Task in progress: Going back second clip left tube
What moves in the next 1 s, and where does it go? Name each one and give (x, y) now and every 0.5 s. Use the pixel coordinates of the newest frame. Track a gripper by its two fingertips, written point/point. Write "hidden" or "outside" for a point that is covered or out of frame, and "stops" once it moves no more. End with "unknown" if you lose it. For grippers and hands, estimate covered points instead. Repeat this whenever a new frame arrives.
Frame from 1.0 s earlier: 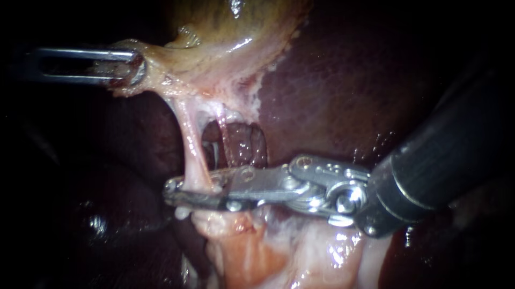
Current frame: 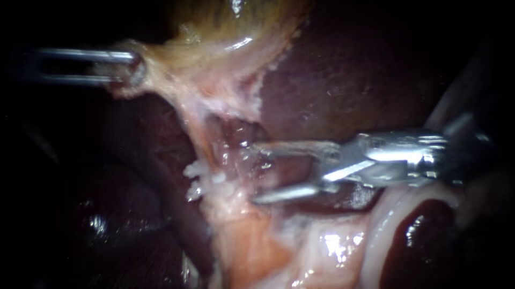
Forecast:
white surgical clip: (204, 173) (202, 173) (218, 181)
yellow-green gallbladder: (224, 46) (224, 47) (239, 48)
left gripper: (144, 71)/(139, 75) (143, 68)/(138, 73) (184, 81)/(179, 85)
right gripper: (253, 148)/(253, 199) (315, 138)/(317, 192) (318, 139)/(320, 194)

